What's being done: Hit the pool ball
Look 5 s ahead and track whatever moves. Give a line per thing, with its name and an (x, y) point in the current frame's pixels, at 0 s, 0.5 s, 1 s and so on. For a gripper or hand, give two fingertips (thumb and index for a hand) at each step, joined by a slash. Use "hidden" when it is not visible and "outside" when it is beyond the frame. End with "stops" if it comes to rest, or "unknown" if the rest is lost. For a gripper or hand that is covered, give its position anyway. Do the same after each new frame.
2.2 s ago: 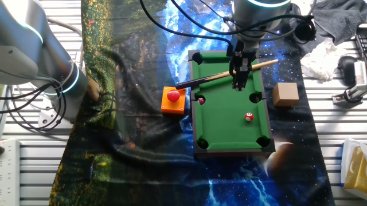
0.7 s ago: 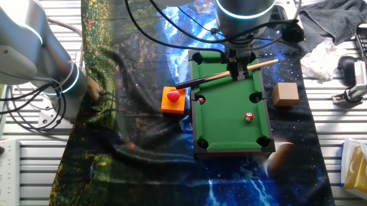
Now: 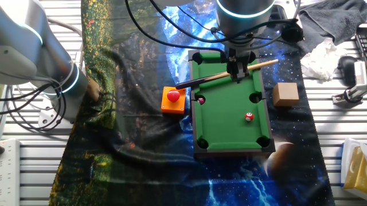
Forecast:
gripper: (232, 69)/(234, 77) (232, 63)/(236, 80) (231, 62)/(235, 79) (231, 66)/(235, 83) (231, 67)/(233, 82) (230, 69)/(232, 80) stops

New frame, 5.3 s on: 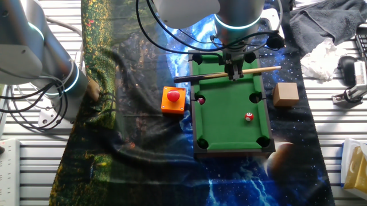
wooden pool cue with black handle: (227, 74) (227, 74) (227, 74) (229, 72) (229, 72) (228, 84) (228, 90) (230, 102) (234, 115) (234, 127) (233, 132)
gripper: (230, 71)/(231, 79) (230, 71)/(231, 79) (232, 74)/(233, 77) (233, 70)/(234, 74) (232, 72)/(233, 75) (232, 81)/(234, 84) (231, 90)/(233, 93) (231, 101)/(234, 103) (235, 115)/(239, 118) (232, 128)/(236, 130) (233, 129)/(237, 131)

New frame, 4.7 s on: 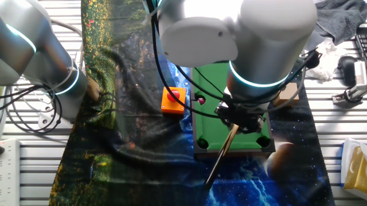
wooden pool cue with black handle: (233, 132) (233, 132) (233, 132) (232, 133) (230, 132) (227, 132) (222, 142) (218, 159) (218, 174) (221, 179) (224, 173)
gripper: (232, 129)/(236, 131) (233, 129)/(237, 131) (232, 128)/(236, 131) (233, 128)/(236, 131) (233, 128)/(236, 131) (231, 127)/(234, 131) (225, 133)/(229, 136) (219, 152)/(223, 155) (220, 170)/(224, 173) (223, 171)/(227, 173) (224, 167)/(228, 169)

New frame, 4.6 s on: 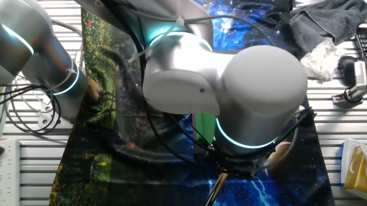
wooden pool cue with black handle: (221, 180) (224, 171) (227, 160) (228, 148) (227, 148) (221, 156) (216, 163) (215, 163) (217, 150) (218, 149) (217, 155)
gripper: (224, 170)/(228, 172) (225, 166)/(229, 168) (227, 156)/(231, 158) (229, 139)/(233, 141) (229, 147)/(233, 149) (222, 156)/(226, 158) (218, 157)/(222, 160) (217, 158)/(221, 160) (221, 144)/(224, 146) (222, 142)/(225, 145) (220, 148)/(224, 151)

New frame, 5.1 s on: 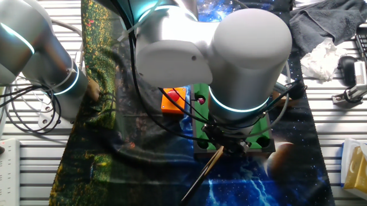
wooden pool cue with black handle: (217, 156) (217, 156) (216, 152) (215, 144) (214, 139) (213, 138) stops
red and white pool ball: hidden hidden hidden hidden hidden hidden hidden hidden (268, 100) (270, 100) (252, 108)
brown wooden cube: (285, 94) (285, 94) (285, 94) (285, 94) (285, 94) hidden hidden hidden hidden (282, 85) (281, 84)
human hand: outside outside outside outside (275, 99)/(267, 106) (270, 97)/(266, 104) (266, 96)/(264, 103) (266, 95)/(264, 103) (266, 95)/(265, 103) (271, 95)/(267, 105) (266, 95)/(253, 104)
gripper: (220, 148)/(224, 151) (220, 148)/(224, 151) (221, 145)/(224, 149) (221, 138)/(224, 142) (219, 132)/(222, 137) stops

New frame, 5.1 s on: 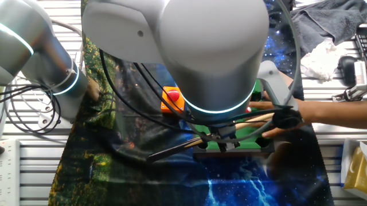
human hand: (264, 95)/(249, 104) (285, 102)/(270, 106) (305, 106)/(294, 109) outside outside outside outside outside outside outside outside

